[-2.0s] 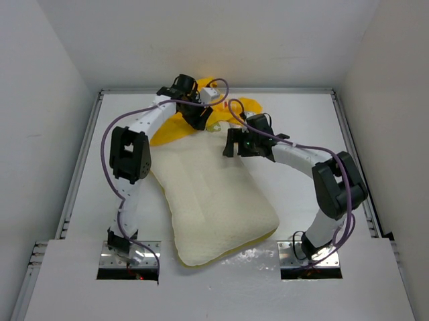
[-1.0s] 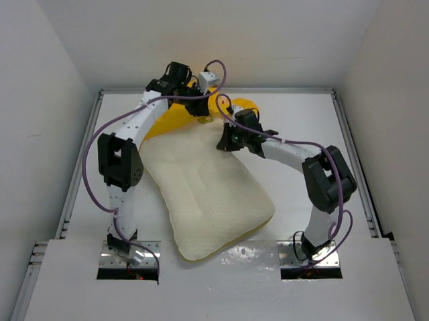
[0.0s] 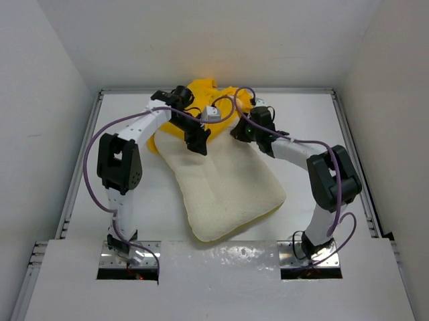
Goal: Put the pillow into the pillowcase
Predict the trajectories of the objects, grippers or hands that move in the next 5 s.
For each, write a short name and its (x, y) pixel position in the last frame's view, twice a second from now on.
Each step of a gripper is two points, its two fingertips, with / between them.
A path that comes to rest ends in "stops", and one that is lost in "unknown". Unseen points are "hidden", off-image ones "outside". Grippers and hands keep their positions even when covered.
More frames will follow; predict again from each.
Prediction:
cream pillow: (220, 173) (220, 173) (220, 173) (220, 167) (223, 141) (222, 132) (218, 132) (213, 133) (208, 136) (201, 139) (193, 156)
yellow pillowcase: (200, 112) (199, 113) (200, 113) (197, 112) (179, 110) (168, 111) (163, 114) (157, 117) (154, 118) (154, 118) (164, 112)
robot's left gripper: (206, 143)/(208, 154) (138, 118)/(139, 119) (142, 137)/(152, 139) (153, 143)/(154, 143) (155, 139)/(156, 139) (160, 145)/(160, 146) (169, 158)/(169, 158) (155, 141)/(161, 151) (155, 111)/(169, 120) (163, 114)/(164, 114) (169, 113)/(170, 113)
robot's right gripper: (232, 132)/(235, 132) (245, 119)/(246, 119) (167, 165)/(186, 150) (183, 162)/(185, 161) (190, 132)/(191, 132) (190, 125)/(192, 125) (185, 125)/(186, 125) (178, 137)/(197, 137) (231, 113)/(253, 120) (244, 143)/(245, 143) (200, 192)/(218, 179)

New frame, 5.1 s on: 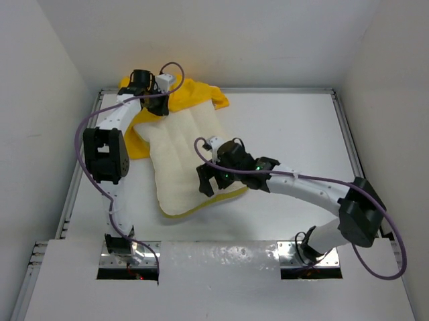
cream pillow: (192, 159) (194, 162) (194, 163) (191, 166) (193, 167) (200, 168) (208, 169) (208, 169) (206, 169) (201, 144) (200, 143)
yellow pillowcase: (166, 112) (166, 112) (164, 108) (162, 107) (172, 111) (181, 113) (186, 114) (190, 114) (190, 112) (169, 108) (166, 108)
robot's left gripper: (169, 113)/(170, 114) (168, 110)/(177, 115) (187, 108)/(195, 115) (189, 109)/(190, 110) (202, 111)/(203, 112) (199, 131)/(203, 145) (124, 109)/(128, 110) (131, 147)/(145, 146) (152, 152)/(153, 152) (153, 155)/(153, 156) (159, 158)/(162, 163)
robot's right gripper: (200, 188)/(219, 175) (212, 128)/(232, 126) (206, 136)/(218, 136) (209, 139)/(210, 139) (201, 123)/(202, 123) (224, 127)/(240, 131) (219, 107)/(223, 106) (164, 150)/(184, 140) (173, 145)/(173, 145) (168, 114)/(169, 114) (157, 122)/(178, 123)

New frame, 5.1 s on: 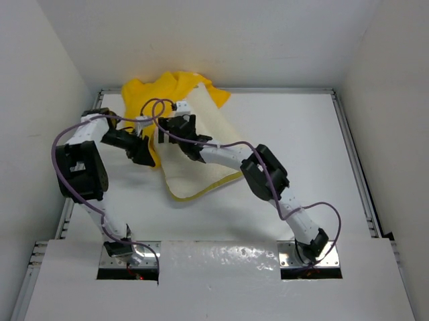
cream pillow: (200, 144) (201, 144) (200, 144) (193, 147) (182, 161) (184, 172) (184, 173) (184, 173) (182, 175) stops
yellow pillowcase: (166, 108) (165, 111) (164, 111) (168, 109) (177, 112) (173, 119) (177, 117) (177, 117) (178, 117) (179, 118) (181, 119)
robot's left gripper: (151, 158)/(155, 164) (159, 103)/(167, 112) (170, 101)/(177, 105) (180, 97)/(181, 98) (192, 115)/(193, 116) (187, 120)/(193, 129) (199, 113)/(204, 119) (206, 115)/(207, 116) (215, 105)/(216, 105) (215, 119)/(215, 120) (209, 131)/(210, 132)
robot's right gripper: (162, 130)/(183, 128) (211, 94)/(232, 94) (207, 128)/(226, 127) (208, 133)/(210, 132) (206, 154)/(210, 151) (214, 146)/(231, 145) (209, 128)/(223, 130) (212, 130)/(212, 130) (209, 131)/(209, 130) (207, 124)/(208, 124) (222, 129)/(227, 128)

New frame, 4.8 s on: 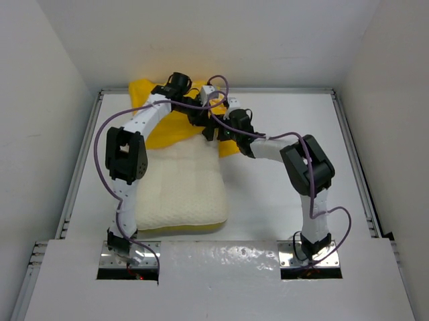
yellow pillowcase: (179, 119) (184, 120) (185, 120) (187, 121) (188, 121) (188, 121) (187, 121) (187, 122) (191, 124) stops
robot's left gripper: (212, 126)/(212, 127) (206, 130)/(209, 135) (209, 134)/(216, 149) (214, 147)/(217, 151) (221, 113)/(228, 123) (217, 153)/(225, 164) (218, 154)/(219, 155) (214, 131)/(215, 132) (211, 126)/(218, 131) (201, 126)/(210, 142) (116, 146)/(136, 151)
robot's right gripper: (205, 131)/(221, 129) (238, 122)/(250, 122) (232, 132)/(247, 131) (238, 138)/(238, 138) (238, 142)/(239, 142) (238, 145)/(238, 145) (236, 147)/(237, 147) (238, 152)/(238, 152) (233, 164)/(234, 164) (233, 170)/(233, 170) (238, 174)/(245, 174)

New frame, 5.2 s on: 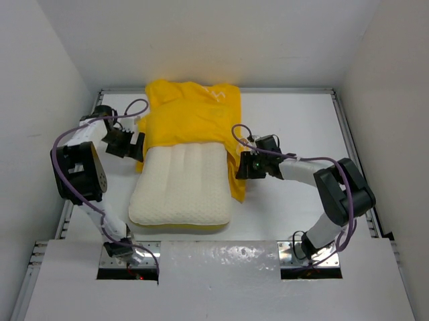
cream pillow: (183, 173) (183, 173) (186, 174) (188, 171) (182, 119) (177, 68) (175, 38) (174, 65) (173, 83) (171, 73) (170, 65)
yellow pillowcase: (193, 126) (193, 126) (194, 126) (195, 125) (190, 105) (185, 85) (181, 75) (178, 89) (175, 98) (172, 86) (170, 77)
robot's left gripper: (124, 157)/(143, 161) (137, 158)/(146, 159) (143, 170)/(152, 171) (151, 176)/(152, 176) (139, 144)/(140, 144) (114, 52)/(115, 52) (105, 19)/(106, 20) (103, 13)/(104, 13) outside outside outside
robot's right gripper: (237, 177)/(247, 176) (235, 180)/(246, 179) (232, 182)/(243, 181) (237, 185)/(238, 185) (230, 141)/(231, 141) (240, 56)/(241, 56) (254, 34)/(255, 34) (261, 23)/(261, 23) (270, 7)/(271, 7) outside outside

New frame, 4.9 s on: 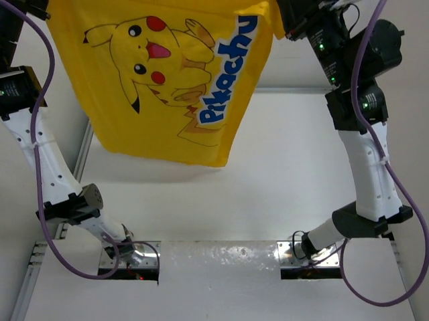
cream pillow: (169, 64) (175, 70) (196, 63) (185, 150) (179, 172) (175, 166) (172, 163) stops
yellow pillowcase: (169, 77) (175, 78) (196, 63) (186, 159) (181, 186) (175, 184) stops
robot's left gripper: outside (91, 2)/(92, 3) outside (80, 75)/(93, 82) (100, 97)/(106, 101) (129, 118)/(121, 102) (123, 89)/(117, 78) (62, 53)/(76, 66) outside/(12, 80) outside/(2, 81) outside
robot's right gripper: outside outside outside (254, 123)/(274, 110) (239, 154)/(257, 154) (214, 157)/(221, 158) (213, 140)/(226, 141) (212, 131)/(230, 128) (213, 131)/(232, 127) (214, 128)/(234, 124) (214, 128)/(235, 124)

